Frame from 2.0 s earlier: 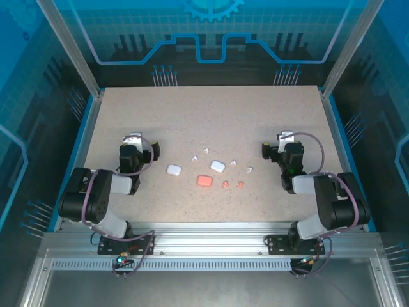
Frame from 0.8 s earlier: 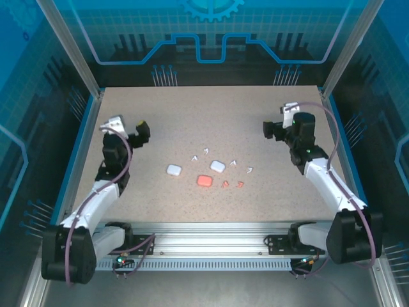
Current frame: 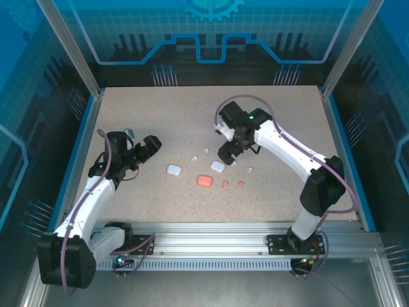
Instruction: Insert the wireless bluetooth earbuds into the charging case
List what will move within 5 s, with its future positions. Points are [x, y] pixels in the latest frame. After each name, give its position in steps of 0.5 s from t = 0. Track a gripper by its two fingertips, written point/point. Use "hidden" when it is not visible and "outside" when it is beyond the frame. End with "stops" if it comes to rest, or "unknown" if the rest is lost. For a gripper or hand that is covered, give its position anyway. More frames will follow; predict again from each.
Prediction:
white charging case: [218, 166] [218, 166] [218, 166] [218, 166] [218, 166] hidden [224, 146] [223, 146] [222, 146] [219, 143] [216, 139]
robot's left gripper: [143, 156]/[158, 143] [144, 158]/[158, 145] [144, 159]/[158, 145] [144, 160]/[158, 146] [144, 160]/[158, 146] [146, 158]/[160, 145] [166, 151]/[176, 142] [201, 144]/[210, 140] [215, 149]/[222, 146] [219, 149]/[223, 147] [220, 148]/[222, 147]
robot's right gripper: [228, 158]/[244, 142] [221, 167]/[232, 151] [216, 174]/[224, 160] [216, 173]/[223, 162] [216, 173]/[222, 164] [218, 171]/[222, 164] [225, 156]/[230, 148] [223, 152]/[228, 143] [221, 153]/[226, 144] [219, 154]/[224, 145] [217, 158]/[226, 141]

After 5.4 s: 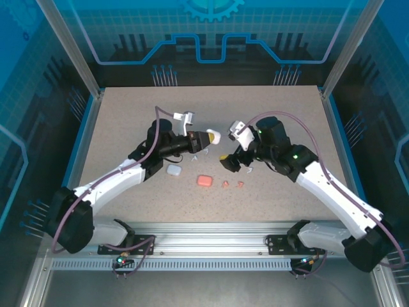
robot's left gripper: [211, 137]/[213, 137] [206, 130]/[208, 133] [209, 132]/[211, 136] [212, 139]/[213, 143] [212, 139]/[213, 143] [212, 139]/[213, 144] [212, 140]/[213, 144] [212, 141]/[213, 145] [211, 141]/[212, 146] [211, 141]/[212, 146] [205, 143]/[207, 148]
robot's right gripper: [222, 157]/[236, 137] [229, 156]/[244, 134] [222, 152]/[234, 126] [216, 144]/[225, 117] [215, 141]/[224, 115] [216, 139]/[225, 113] [217, 135]/[227, 109] [219, 133]/[229, 107] [218, 131]/[229, 105] [224, 125]/[239, 101] [249, 137]/[269, 130]

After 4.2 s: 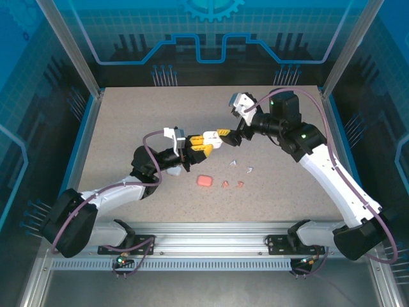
white earbud: [250, 169] [250, 169] [250, 169] [250, 169] [250, 169] [250, 169] [250, 170] [249, 169] [246, 162] [240, 148] [236, 139]
robot's right gripper: [219, 130]/[231, 105] [235, 121]/[253, 101] [250, 152]/[266, 149] [247, 169]/[258, 169] [246, 168]/[254, 168] [245, 168]/[252, 168] [246, 169]/[252, 168] [248, 169]/[252, 168] [250, 160]/[254, 158] [251, 140]/[255, 137] [233, 136]/[236, 130]

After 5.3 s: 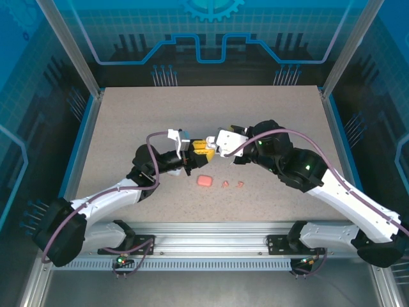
robot's right gripper: [226, 138]/[228, 132] [223, 142]/[225, 136] [222, 144]/[223, 138] [221, 146]/[222, 140] [218, 148]/[219, 142] [215, 150]/[218, 140] [229, 133]/[242, 113] [247, 152]/[262, 147] [235, 166]/[245, 165] [231, 163]/[239, 163] [231, 163]/[237, 163]

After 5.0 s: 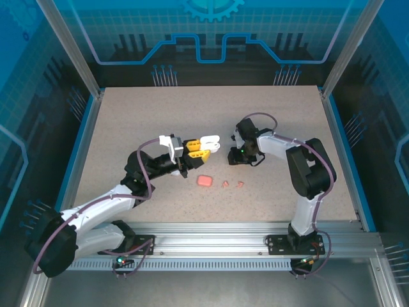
white earbud: hidden hidden hidden [238, 145] [237, 144] hidden hidden hidden hidden hidden [214, 143]
robot's right gripper: [231, 163]/[237, 163] [231, 163]/[234, 163] [234, 155]/[237, 155] [248, 140]/[251, 137] [235, 144]/[239, 140] [219, 140]/[222, 136] [214, 139]/[217, 135] [213, 142]/[216, 137] [213, 143]/[217, 136] [214, 144]/[219, 135] [219, 139]/[229, 124]

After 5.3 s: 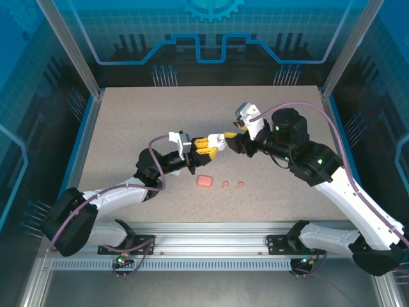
robot's right gripper: [226, 134]/[235, 124] [222, 136]/[232, 125] [220, 139]/[230, 128] [219, 141]/[229, 130] [218, 142]/[230, 128] [226, 139]/[239, 128] [215, 143]/[221, 139] [217, 141]/[222, 136] [220, 142]/[226, 134] [227, 155]/[231, 137] [220, 155]/[220, 144]

